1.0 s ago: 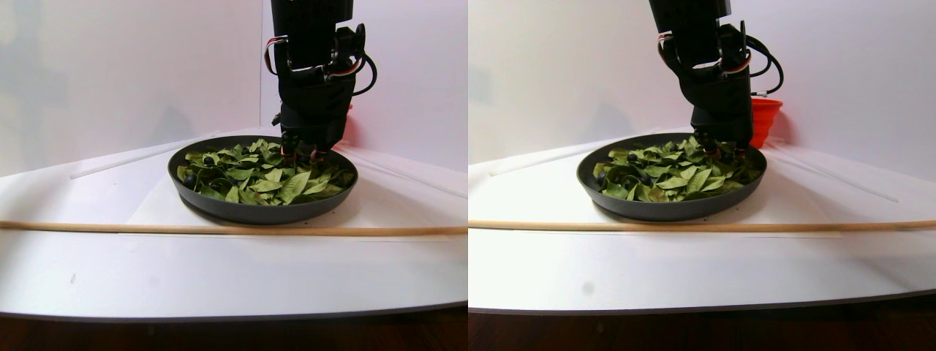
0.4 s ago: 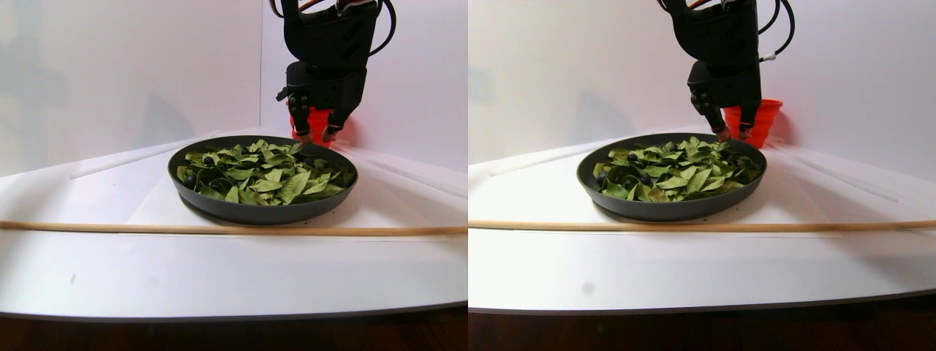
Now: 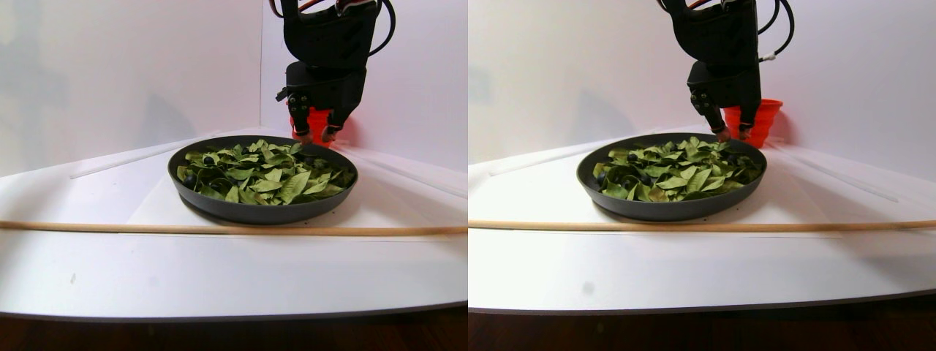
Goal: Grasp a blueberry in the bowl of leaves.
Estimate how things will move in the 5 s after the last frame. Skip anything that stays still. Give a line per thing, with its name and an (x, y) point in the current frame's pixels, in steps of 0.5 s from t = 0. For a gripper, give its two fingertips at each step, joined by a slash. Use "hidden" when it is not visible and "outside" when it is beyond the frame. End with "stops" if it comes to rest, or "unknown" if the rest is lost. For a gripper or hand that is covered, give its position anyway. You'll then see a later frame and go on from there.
black robot gripper: (303, 137)/(329, 137) (300, 139)/(328, 136) (301, 146)/(329, 145) (301, 152)/(328, 151) (300, 158)/(326, 158) (297, 159)/(326, 161) stops

